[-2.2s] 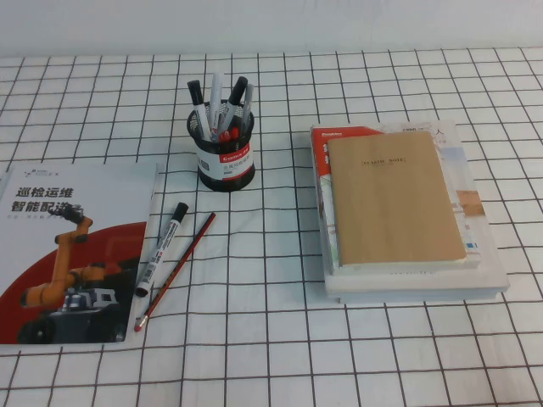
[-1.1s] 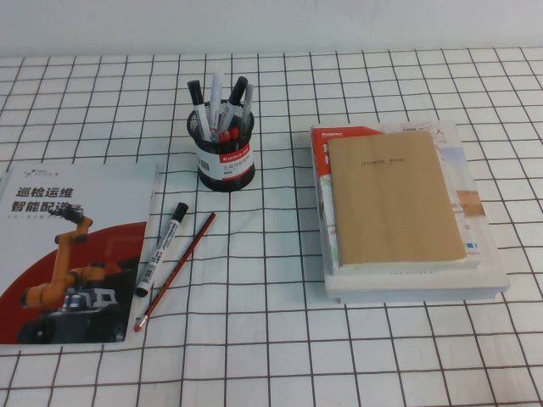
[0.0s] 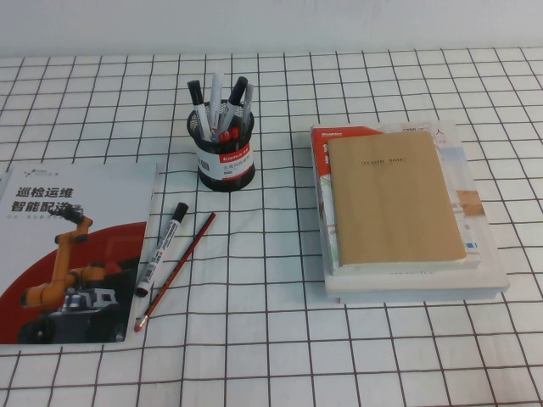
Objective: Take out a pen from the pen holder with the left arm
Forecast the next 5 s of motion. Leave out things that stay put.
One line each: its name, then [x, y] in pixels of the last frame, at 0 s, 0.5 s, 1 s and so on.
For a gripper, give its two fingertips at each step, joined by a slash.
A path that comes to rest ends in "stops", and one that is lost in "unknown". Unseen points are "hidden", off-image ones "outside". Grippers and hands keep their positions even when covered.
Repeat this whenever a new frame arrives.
black robot gripper: outside outside outside outside [56, 178]/[22, 159] [94, 158]/[61, 139] [141, 134]/[109, 115] [181, 111]/[152, 92] [193, 93]/[172, 79] [203, 76]/[181, 62] [208, 82]/[187, 69]

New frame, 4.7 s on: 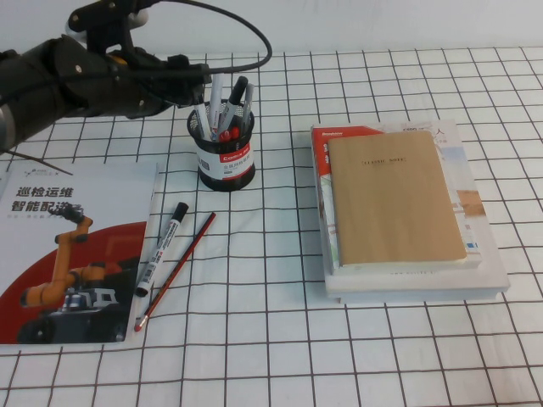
white marker with black cap: [204, 126] [204, 126] [204, 126] [204, 126] [204, 126] [204, 126] [203, 124] [199, 106] [186, 83] [174, 123] [194, 205]
black robot gripper: [206, 76]/[185, 63] [210, 86]/[188, 74] [213, 87]/[193, 74] [217, 88]/[197, 74] [221, 90]/[200, 76] [213, 90]/[196, 82] [209, 88]/[194, 82] [203, 64]/[187, 58] [190, 31]/[175, 27] [186, 67]/[171, 65] [221, 154]/[206, 149]

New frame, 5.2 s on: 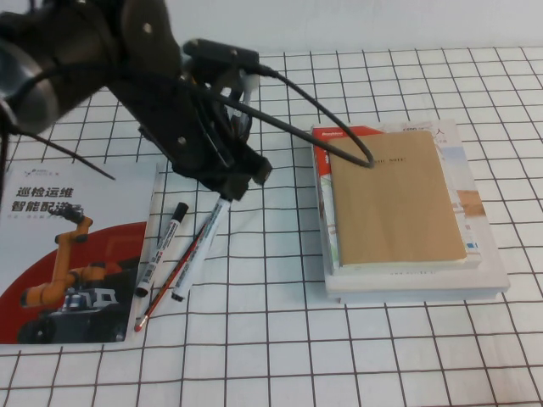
white marker with black cap: [205, 240] [202, 251] [199, 262] [195, 271] stops
black robot gripper: [238, 192]/[224, 186] [235, 207]/[221, 201] [231, 223]/[217, 215] [229, 236]/[213, 227] [231, 240]/[207, 226] [213, 202]/[189, 192] [180, 183]/[160, 167] [98, 286]/[95, 217] [24, 373]/[34, 263] outside outside

